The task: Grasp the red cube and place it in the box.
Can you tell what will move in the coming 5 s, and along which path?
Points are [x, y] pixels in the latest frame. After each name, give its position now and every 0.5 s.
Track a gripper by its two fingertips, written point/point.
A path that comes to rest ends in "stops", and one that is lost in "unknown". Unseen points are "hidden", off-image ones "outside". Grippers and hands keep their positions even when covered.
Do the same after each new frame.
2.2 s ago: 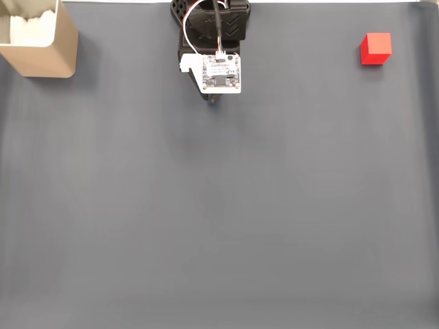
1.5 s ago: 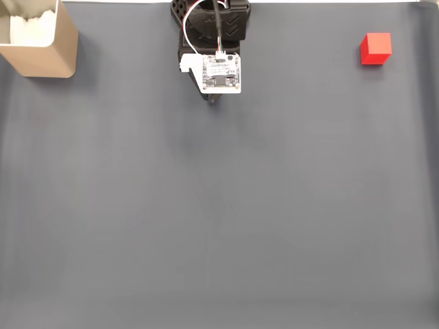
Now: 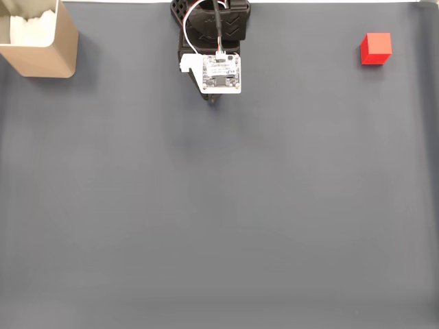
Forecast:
gripper: [206, 99]/[213, 102] [206, 111]/[213, 113] [206, 122]/[213, 124] [207, 128]/[214, 129] [209, 130]/[217, 131] [230, 129]/[238, 129] [263, 125]/[272, 124] [295, 103]/[304, 99] [322, 79]/[328, 72] [342, 56]/[347, 47] [355, 39]/[358, 28]

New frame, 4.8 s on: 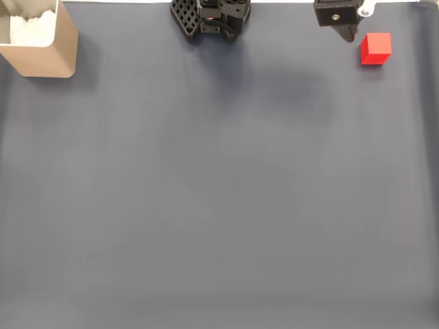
gripper: [350, 42]/[354, 32] [362, 36]/[363, 22] [369, 38]/[367, 17] [375, 42]/[371, 13] [377, 50]/[372, 16] [377, 56]/[371, 20] [377, 60]/[371, 24] [378, 63]/[371, 27] [377, 65]/[371, 29] [376, 66]/[371, 32] [375, 66]/[372, 39]

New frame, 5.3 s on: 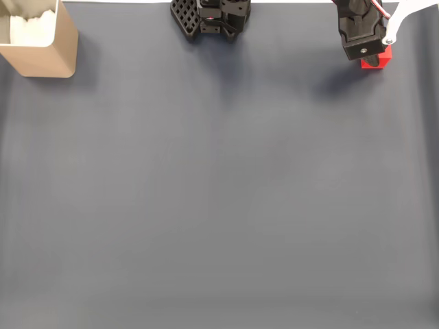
red cube: [376, 53] [375, 53] [374, 62] [343, 94] [282, 118] [215, 140] [140, 129] [83, 95] [51, 66] [23, 39] [10, 21]
gripper: [375, 66]/[372, 43] [374, 66]/[372, 44] [372, 75]/[374, 53] [335, 107]/[351, 85] [270, 127]/[296, 115] [199, 143]/[233, 144] [126, 128]/[159, 141] [73, 88]/[100, 114] [43, 59]/[62, 86] [18, 33]/[29, 60] [7, 17]/[12, 38]

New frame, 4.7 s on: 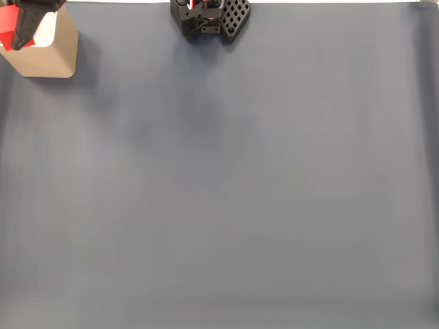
red cube: [12, 28] [8, 17] [4, 5] [6, 2] [8, 1] [8, 2] [10, 3] [19, 11] [39, 44] [40, 40] [41, 36]
gripper: [8, 23]/[16, 49] [5, 13]/[9, 31] [3, 2]/[2, 12] [6, 0]/[2, 10] [8, 0]/[2, 9] [8, 0]/[3, 10] [10, 0]/[8, 14] [12, 0]/[11, 16] [12, 0]/[7, 21] [12, 0]/[8, 19] [12, 0]/[10, 17]

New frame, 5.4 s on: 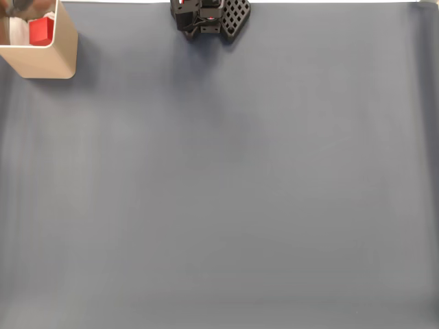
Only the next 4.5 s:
gripper: [12, 0]/[11, 15] [25, 39]/[27, 51] [37, 77]/[43, 86] [108, 110]/[116, 116] [194, 142]/[204, 144] [198, 132]/[207, 134] [202, 123]/[210, 125] [206, 112]/[213, 114] [206, 99]/[212, 102] [206, 99]/[213, 102]

